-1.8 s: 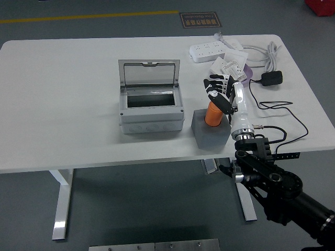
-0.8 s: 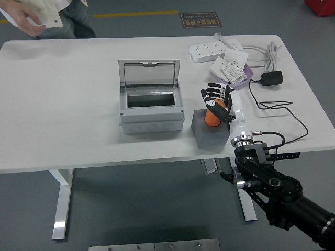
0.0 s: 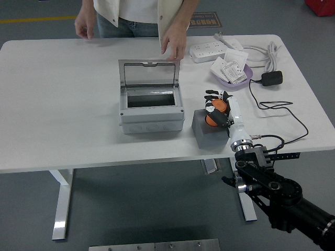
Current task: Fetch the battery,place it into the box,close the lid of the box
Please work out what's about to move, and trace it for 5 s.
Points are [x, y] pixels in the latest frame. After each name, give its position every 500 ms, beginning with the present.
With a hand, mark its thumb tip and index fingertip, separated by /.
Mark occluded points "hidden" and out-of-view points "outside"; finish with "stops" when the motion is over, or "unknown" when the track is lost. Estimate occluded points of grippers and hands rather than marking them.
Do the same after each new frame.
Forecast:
black and white robot hand: [208, 98]/[206, 92] [209, 98]/[206, 92] [207, 98]/[205, 92] [202, 95]/[206, 90] [203, 93]/[202, 94] [200, 95]/[204, 93] [199, 105]/[204, 95] [206, 104]/[205, 95] [205, 105]/[203, 101] [206, 101]/[204, 98] [203, 97]/[201, 94]
human hand on the left: [90, 38]/[85, 38] [85, 45]/[84, 38] [80, 38]/[74, 37] [120, 67]/[116, 83] [129, 83]/[120, 96] stops
human hand on the right: [162, 53]/[169, 60] [158, 55]/[165, 59] [160, 54]/[171, 61] [167, 74]/[182, 88] [164, 80]/[181, 92] stops

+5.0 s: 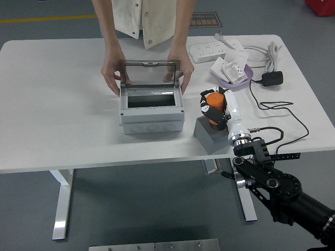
orange cylindrical battery: [216, 108] [188, 96] [169, 93] [170, 85] [165, 81] [158, 81] [163, 88] [165, 94] [162, 97] [154, 101] [145, 108]
black and white robot hand: [203, 97]/[201, 94] [173, 95]/[170, 89] [155, 97]/[151, 92] [156, 89]/[152, 83] [149, 83]/[146, 79] [142, 82]/[139, 78] [149, 91]/[145, 87] [153, 99]/[148, 94] [148, 101]/[145, 91] [136, 99]/[140, 82] [120, 96]/[129, 77]

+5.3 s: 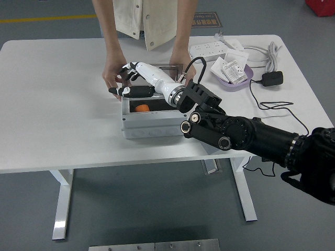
orange cylindrical battery: [142, 110] [142, 110] [142, 110] [142, 110] [142, 110] [142, 109] [142, 104] [142, 97] stops
transparent box lid: [152, 77] [152, 77] [152, 77] [152, 82] [152, 88] [152, 92] [151, 97] [152, 90] stops
light gray plastic box: [154, 113] [154, 113] [154, 113] [154, 113] [154, 113] [154, 112] [153, 107] [152, 100] stops
black and white robot hand: [109, 90]/[118, 73] [110, 64]/[121, 47] [136, 66]/[148, 52] [121, 79]/[131, 64] [120, 96]/[128, 79] [127, 103]/[134, 86] [144, 98]/[150, 81] [185, 76]/[185, 59] [245, 47]/[243, 39] [277, 62]/[267, 48] [280, 59]/[270, 45]
human hand on the left: [131, 87]/[121, 99] [131, 87]/[121, 99] [131, 87]/[121, 99] [131, 87]/[121, 99] [131, 87]/[121, 99] [130, 86]/[121, 98] [120, 71]/[113, 82] [78, 21]/[80, 32] outside outside outside
human hand on the right: [167, 84]/[184, 96] [167, 84]/[184, 96] [167, 84]/[184, 96] [168, 84]/[184, 95] [171, 82]/[185, 92] [171, 81]/[186, 89] [162, 71]/[177, 78] [130, 40]/[140, 49] outside outside outside

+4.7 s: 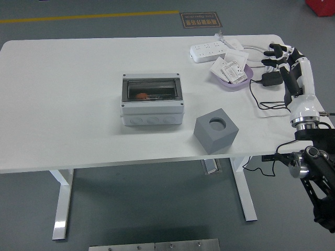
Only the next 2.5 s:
black and white robot hand: [280, 60]/[270, 45] [281, 59]/[271, 45] [282, 60]/[272, 47] [279, 61]/[269, 48] [274, 62]/[265, 49] [266, 65]/[258, 53]

